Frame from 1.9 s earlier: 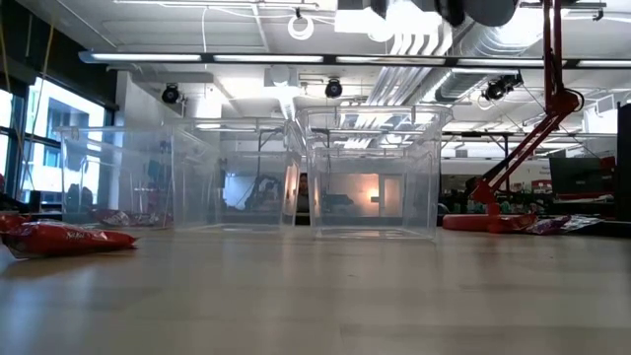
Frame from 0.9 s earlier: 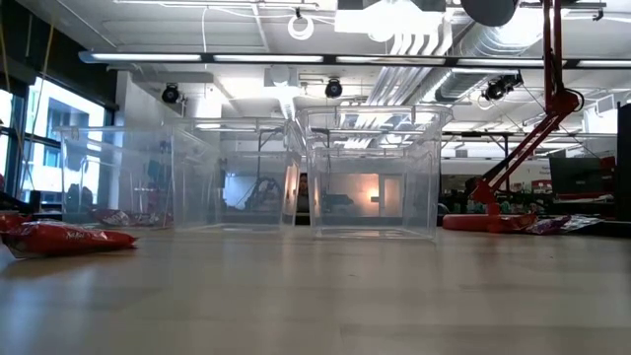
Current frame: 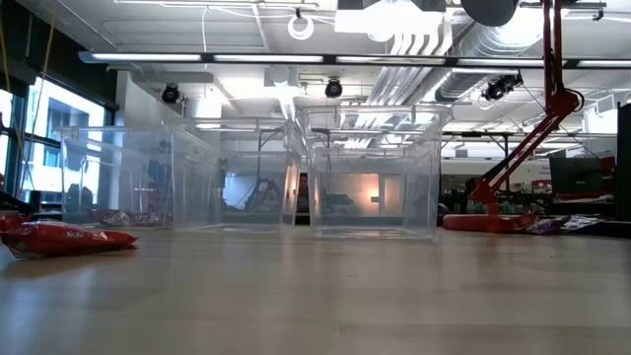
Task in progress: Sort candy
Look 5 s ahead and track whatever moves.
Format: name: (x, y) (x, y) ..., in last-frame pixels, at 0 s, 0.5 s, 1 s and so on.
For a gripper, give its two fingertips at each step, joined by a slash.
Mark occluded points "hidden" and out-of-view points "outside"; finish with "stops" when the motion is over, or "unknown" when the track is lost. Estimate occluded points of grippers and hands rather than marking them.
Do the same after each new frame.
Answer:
maroon candy packet: hidden hidden hidden (151, 73) (132, 130) (107, 207) stops
robot's left gripper: outside outside outside (147, 69)/(148, 69) (127, 119)/(132, 121) (155, 96)/(168, 87) (78, 97)/(93, 88) outside/(5, 164) outside/(21, 181) outside/(12, 200) outside/(29, 237)

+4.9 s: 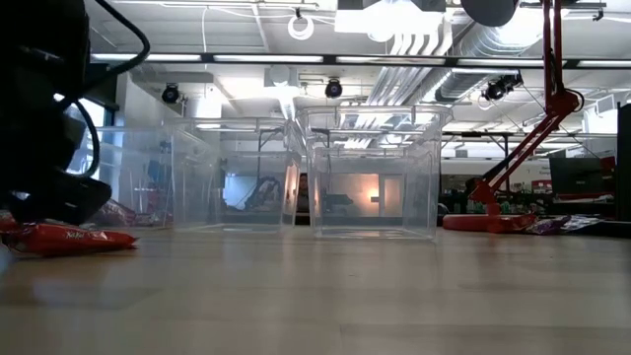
red KitKat candy bar: (69, 240) (69, 240) (69, 240) (69, 240) (69, 240) (69, 240) (69, 240) (69, 240) (69, 240) (69, 240) (98, 240)
red wrapped candy bar: (6, 226) (7, 224) (8, 227) (9, 232) (11, 231) (11, 227) (10, 223) (10, 223) (9, 223) (9, 228) (72, 232)
clear plastic bin: (235, 175) (235, 175) (235, 175) (235, 175) (235, 175) (235, 175) (235, 175) (235, 175) (241, 176) (247, 177) (250, 177)
clear plastic bin: (374, 172) (374, 172) (374, 172) (374, 172) (374, 172) (374, 172) (374, 172) (374, 172) (374, 172) (374, 172) (389, 171)
robot's left gripper: outside/(33, 235) (55, 214)/(90, 218) outside/(30, 219) outside/(5, 234) outside (63, 192)/(63, 192) outside outside outside outside outside
robot's right gripper: outside outside outside outside outside outside outside outside/(348, 8) outside/(338, 21) outside/(338, 22) outside/(337, 17)

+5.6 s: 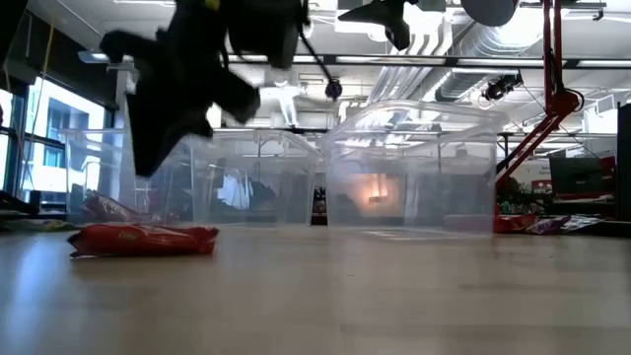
red KitKat candy bar: (141, 241) (143, 241) (143, 241) (143, 241) (143, 241) (143, 241) (143, 241) (143, 241) (143, 241) (176, 143) (219, 82)
red wrapped candy bar: (166, 236) (170, 236) (170, 236) (167, 234) (199, 92) hidden hidden (258, 219) stops
robot's left gripper: (143, 178)/(143, 178) (96, 186)/(94, 185) (149, 199)/(139, 195) (156, 254)/(151, 265) (194, 99)/(195, 94) (236, 65)/(239, 64) (245, 98)/(257, 84) (159, 105)/(151, 75) (147, 227)/(118, 229) (128, 239)/(120, 243) (226, 36)/(228, 34)
robot's right gripper: outside/(340, 21) outside/(342, 18) outside/(349, 25) (350, 3)/(352, 31) (351, 5)/(353, 33) outside/(343, 16) outside/(342, 9) outside/(343, 12) outside/(349, 26) (355, 8)/(356, 35) outside/(352, 19)

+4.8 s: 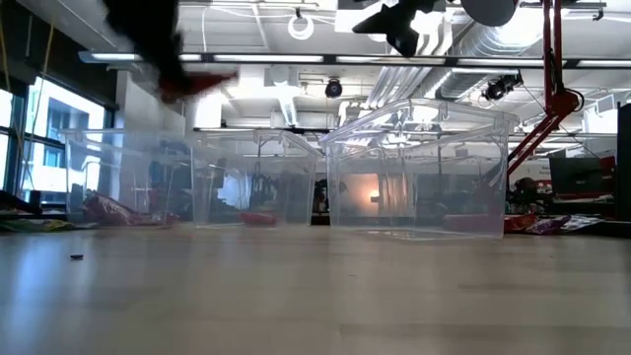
red KitKat candy bar: (195, 85) (253, 79) (261, 197) (243, 216) stops
red wrapped candy bar: hidden hidden hidden hidden hidden hidden hidden hidden (291, 45) (266, 157) (253, 202)
robot's left gripper: (193, 98)/(192, 95) (252, 82)/(255, 81) (258, 96)/(267, 82) (226, 48)/(234, 21) (239, 39)/(247, 10) (238, 40)/(246, 11) outside outside outside outside outside
robot's right gripper: (354, 4)/(355, 32) outside outside outside outside outside outside outside (304, 3)/(304, 5) (262, 63)/(268, 74) (286, 28)/(292, 50)

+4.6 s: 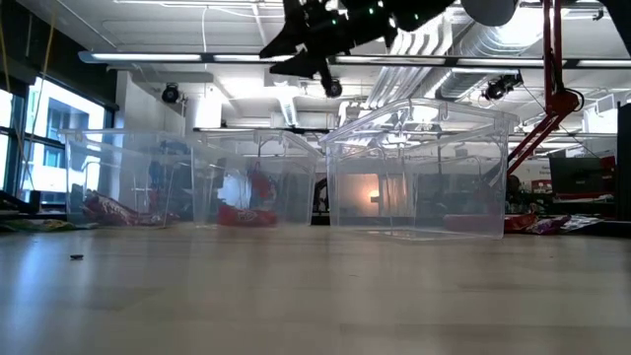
red wrapped candy bar: (259, 184) (252, 207) (248, 216) stops
multicoloured fruit snack pouch: hidden hidden hidden hidden hidden hidden hidden (425, 37) (411, 105) (411, 183) (414, 228)
robot's right gripper: (263, 57)/(272, 71) (302, 33)/(306, 58) outside/(478, 28) outside outside outside outside (470, 27)/(470, 27) (404, 83)/(404, 83) (431, 136)/(436, 139) (451, 95)/(464, 101)

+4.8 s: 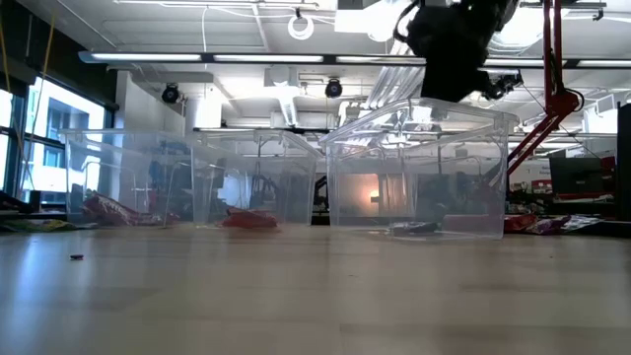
multicoloured fruit snack pouch: (414, 229) (414, 227) (414, 225) (393, 225) (370, 227) stops
red wrapped candy bar: (514, 224) (514, 224) (514, 224) (514, 224) (514, 224) (512, 222) (504, 215) (516, 211) (558, 212) (560, 237) (547, 238)
purple candy packet: (548, 226) (548, 226) (548, 226) (548, 226) (548, 226) (546, 223) (532, 211) (537, 212) (569, 230) (594, 238) (596, 238)
clear plastic bin: (418, 170) (426, 163) (434, 156) (411, 162) (387, 172) stops
robot's right gripper: (424, 109)/(435, 119) (501, 121)/(519, 118) (517, 193)/(544, 194) (465, 165)/(487, 170) (502, 191)/(528, 192) (509, 218)/(535, 224) (508, 224)/(513, 225) (490, 195)/(490, 196) (568, 167)/(570, 170) (561, 173)/(578, 188) (532, 217)/(551, 231)

